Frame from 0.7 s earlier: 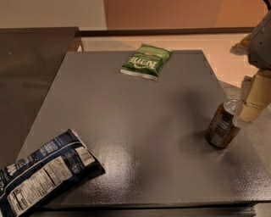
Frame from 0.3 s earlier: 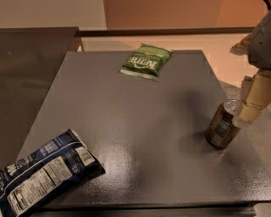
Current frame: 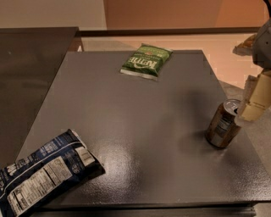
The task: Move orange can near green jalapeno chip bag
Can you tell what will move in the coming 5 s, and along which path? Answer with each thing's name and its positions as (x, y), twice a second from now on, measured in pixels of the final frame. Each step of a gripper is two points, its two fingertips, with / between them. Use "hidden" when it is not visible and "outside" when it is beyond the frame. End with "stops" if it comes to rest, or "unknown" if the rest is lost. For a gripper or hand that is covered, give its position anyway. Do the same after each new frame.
orange can: (227, 123) (227, 123) (227, 123) (227, 123) (227, 123) (227, 123) (225, 120) (223, 115) (217, 101) (210, 83) (202, 68)
robot gripper: (239, 122)/(234, 51) (247, 125)/(240, 56) (250, 133)/(242, 65) (248, 141)/(241, 74) (241, 146)/(234, 79) (234, 147)/(228, 88) (228, 138)/(224, 92) (223, 125)/(221, 93) (215, 107)/(215, 82) (206, 85)/(208, 65) (196, 69)/(200, 52)

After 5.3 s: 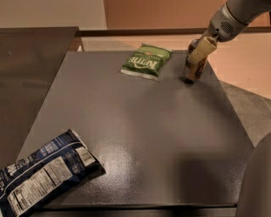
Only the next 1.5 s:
orange can: (196, 60) (188, 60) (183, 58) (179, 56)
robot gripper: (190, 61)/(194, 45) (181, 60)/(187, 45) (176, 58)/(182, 43) (172, 56)/(178, 42)

